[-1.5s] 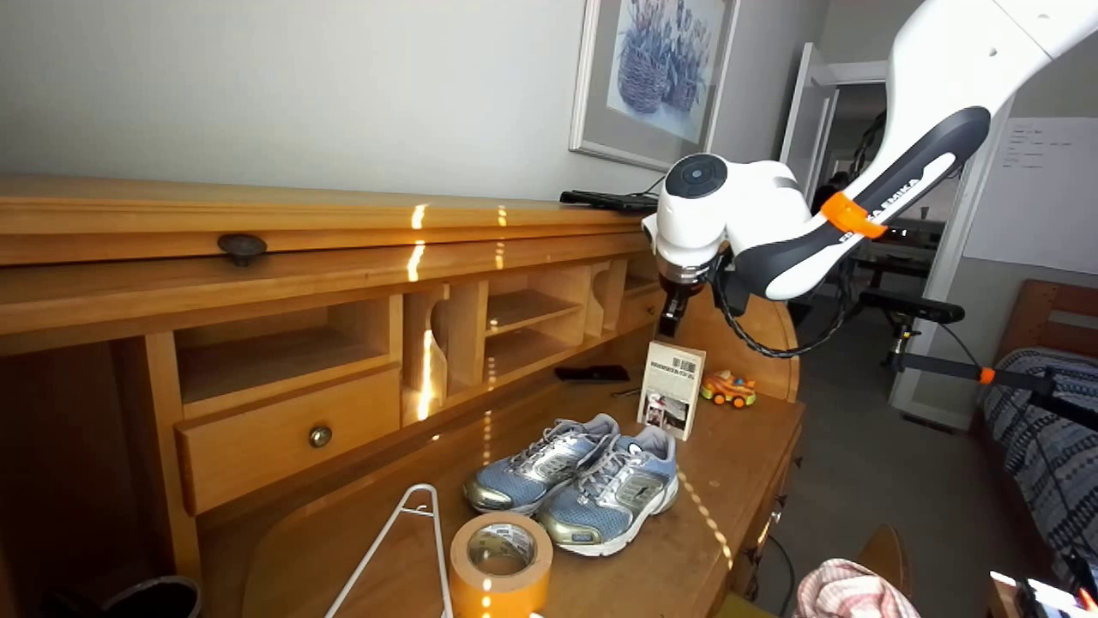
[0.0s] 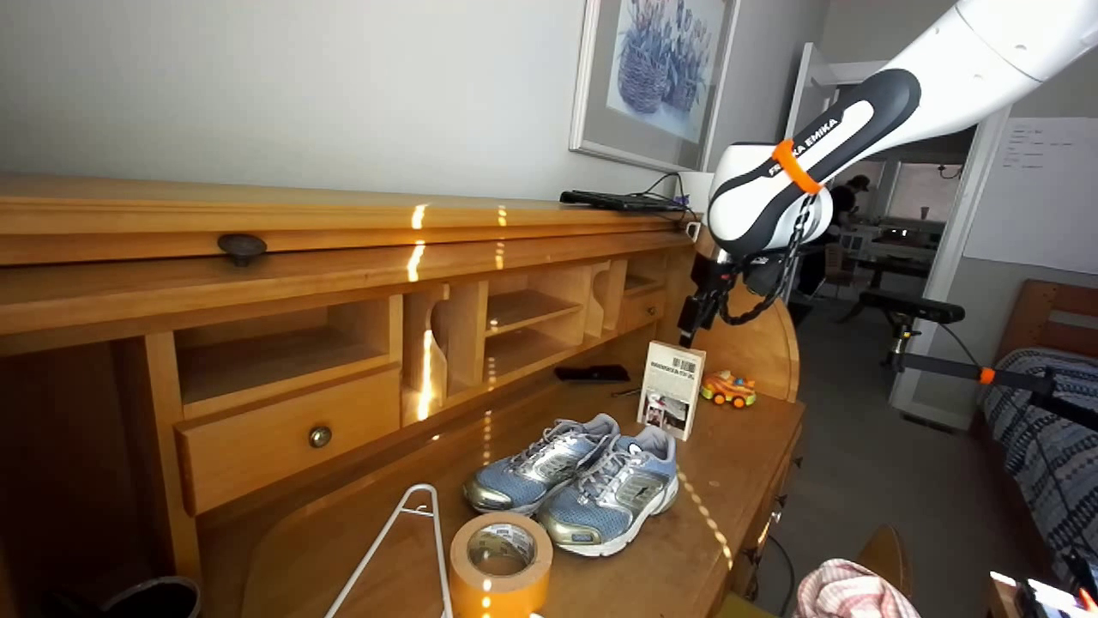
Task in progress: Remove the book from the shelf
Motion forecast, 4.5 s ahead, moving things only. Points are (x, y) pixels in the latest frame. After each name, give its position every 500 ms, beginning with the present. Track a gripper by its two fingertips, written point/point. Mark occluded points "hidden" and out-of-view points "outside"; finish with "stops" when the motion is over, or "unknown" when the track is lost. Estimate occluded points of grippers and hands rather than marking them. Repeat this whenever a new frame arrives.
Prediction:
paperback book: (671, 390) (671, 390) (671, 390) (672, 390) (682, 391) (690, 398) (690, 424) stops
gripper: (705, 328)/(687, 345) (699, 339)/(686, 359) (680, 360)/(672, 374) (675, 366)/(675, 372) (688, 367)/(690, 374) (691, 377)/(692, 392) (689, 384)/(685, 420) (674, 373)/(654, 404) (672, 357)/(638, 378) (672, 337)/(632, 352)

